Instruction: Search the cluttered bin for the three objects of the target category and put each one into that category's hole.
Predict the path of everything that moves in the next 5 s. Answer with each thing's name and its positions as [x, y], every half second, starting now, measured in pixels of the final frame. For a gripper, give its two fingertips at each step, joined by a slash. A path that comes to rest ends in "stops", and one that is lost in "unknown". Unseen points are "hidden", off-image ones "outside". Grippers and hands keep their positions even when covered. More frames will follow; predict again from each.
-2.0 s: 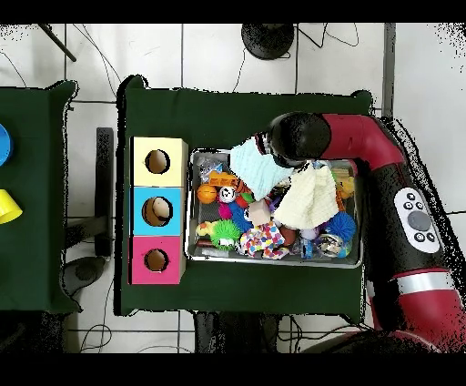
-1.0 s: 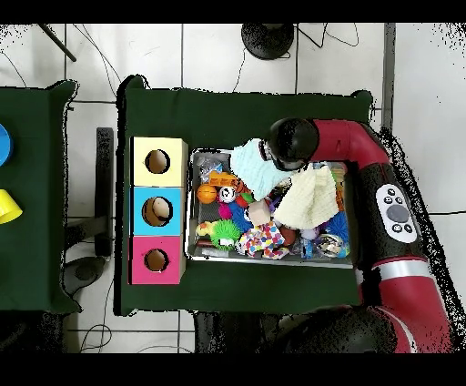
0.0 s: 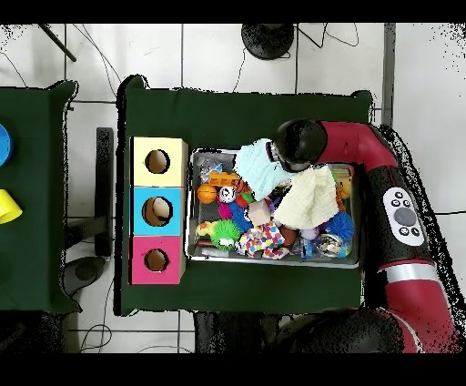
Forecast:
light blue cloth: [265, 167] [266, 167] [269, 165] [283, 162] [310, 159] [322, 159] [322, 161] [326, 168] [329, 174] stops
pale yellow cloth: [309, 199] [309, 199] [309, 199] [309, 200] [308, 201] [308, 201] [308, 202] [307, 205] stops
gripper: [281, 148]/[285, 147] [284, 147]/[284, 147] [288, 145]/[288, 145] [309, 144]/[309, 144] [342, 153]/[342, 153] [349, 160]/[349, 160] [349, 161]/[349, 161] [352, 181]/[352, 181] [353, 198]/[353, 198] [349, 200]/[349, 200] [350, 196]/[350, 196]

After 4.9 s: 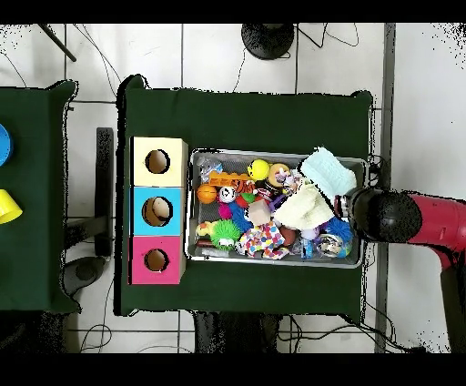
light blue cloth: [328, 176] [331, 177] [336, 189] [338, 198] [338, 200] [337, 200] [337, 200] [337, 200] [336, 204] stops
gripper: [349, 197]/[349, 197] [354, 201]/[354, 201] [357, 213]/[357, 213] [358, 216]/[358, 216] [358, 216]/[358, 216] [357, 216]/[357, 216] [357, 215]/[357, 215] [356, 215]/[356, 215] [348, 217]/[364, 214] [347, 217]/[364, 213] [327, 207]/[343, 202]

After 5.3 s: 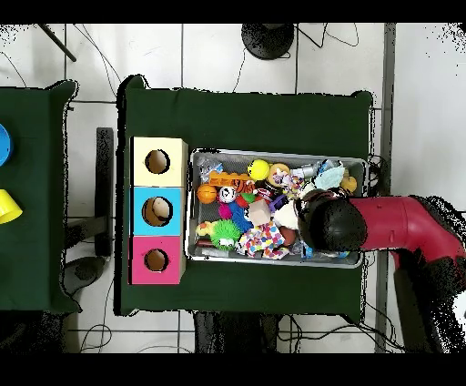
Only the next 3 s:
gripper: [307, 197]/[322, 191] [306, 193]/[321, 187] [305, 193]/[320, 187] [289, 194]/[303, 188] [280, 199]/[293, 192] [282, 201]/[295, 195] [278, 195]/[290, 189]

